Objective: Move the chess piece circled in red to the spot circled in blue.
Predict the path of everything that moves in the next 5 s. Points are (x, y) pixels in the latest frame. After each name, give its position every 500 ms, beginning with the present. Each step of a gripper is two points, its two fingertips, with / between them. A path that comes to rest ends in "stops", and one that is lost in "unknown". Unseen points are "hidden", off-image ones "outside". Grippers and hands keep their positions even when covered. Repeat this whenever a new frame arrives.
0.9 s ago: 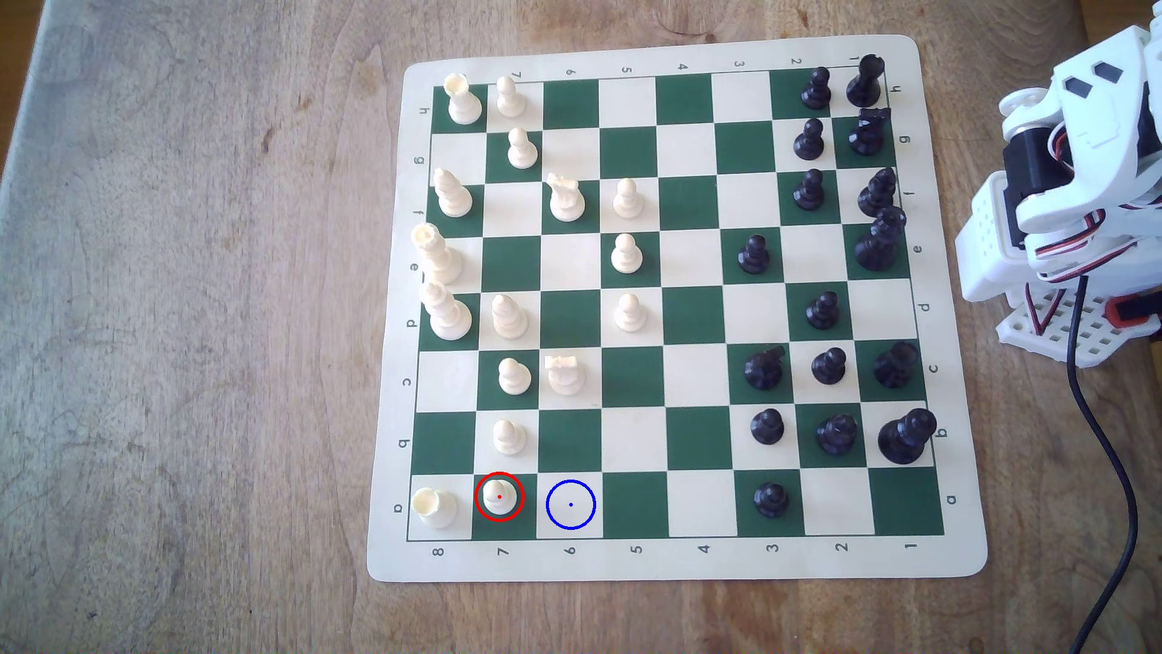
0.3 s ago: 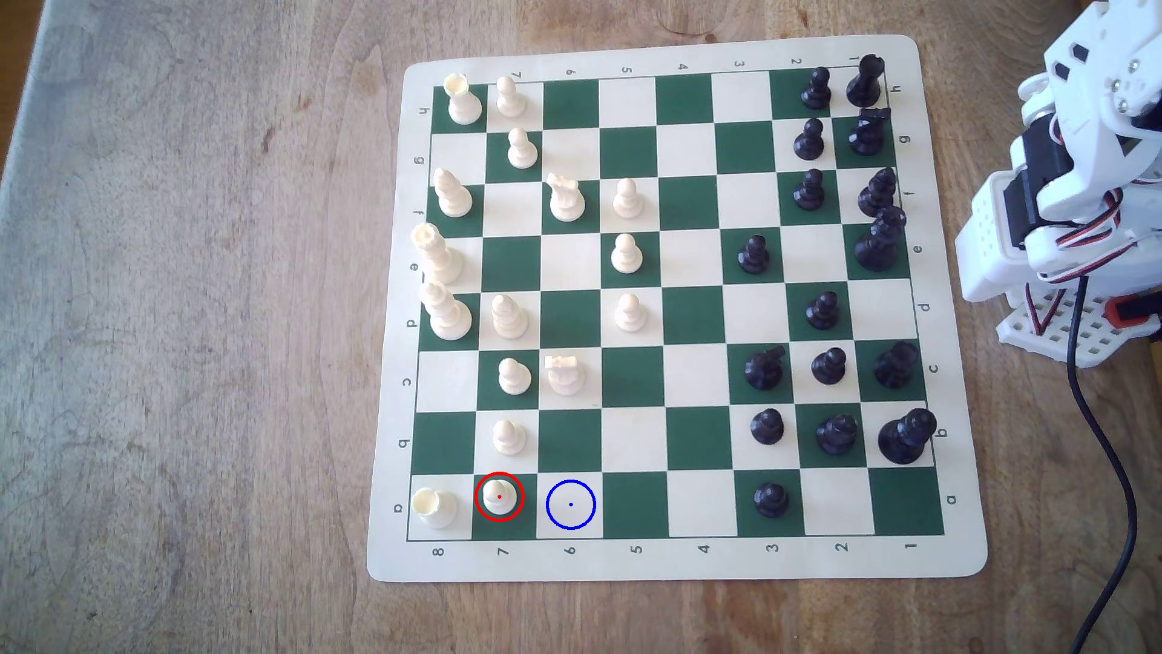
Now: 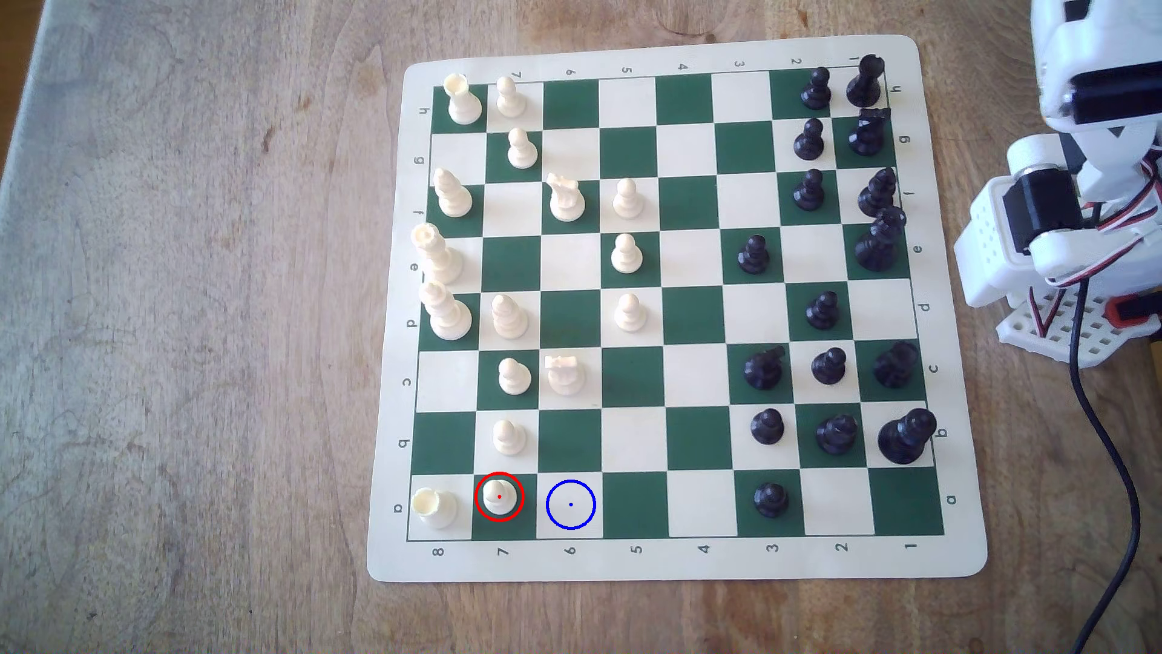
gripper: outside (636, 97)/(637, 97) (495, 262)/(495, 262) (491, 338)/(496, 352) (524, 419)/(535, 440) (527, 453)/(540, 480) (491, 476)/(502, 503) (485, 477)/(493, 500) (478, 481)/(486, 504) (478, 495)/(487, 517) (476, 493)/(480, 504)

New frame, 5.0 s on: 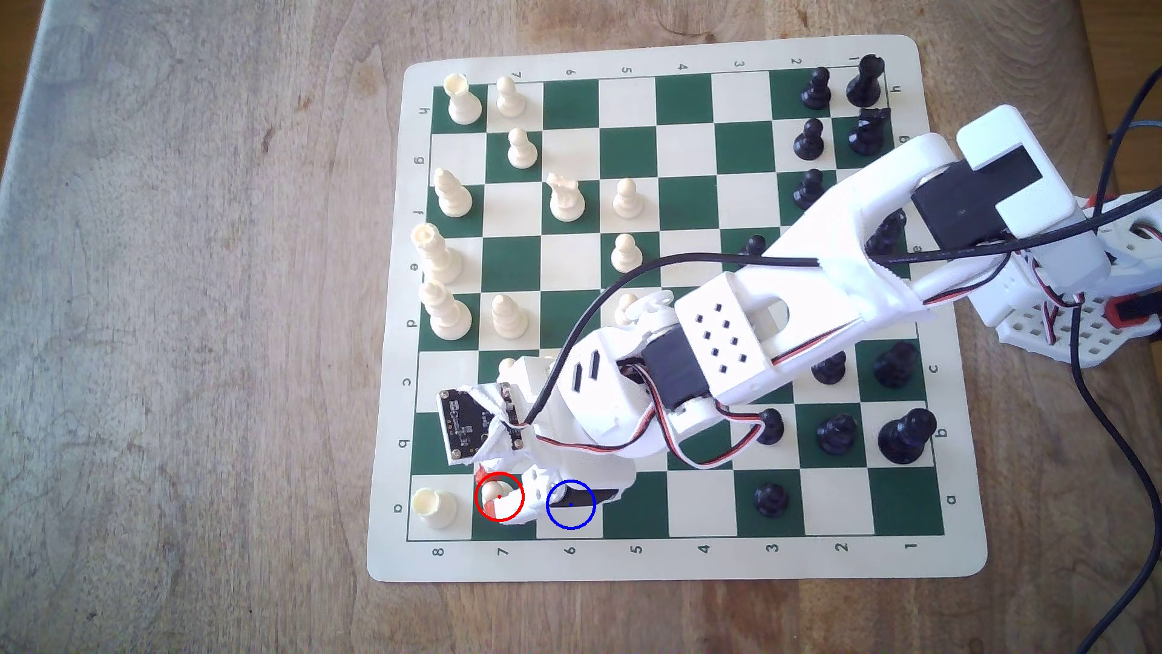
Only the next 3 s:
white chess pawn: (499, 492) (507, 479) (559, 491) (567, 503) stops
gripper: (476, 493)/(480, 504) (457, 471)/(461, 482) (532, 492)/(536, 503) (547, 512)/(552, 523) (542, 499)/(546, 509) (543, 498)/(548, 509) (554, 497)/(571, 535)

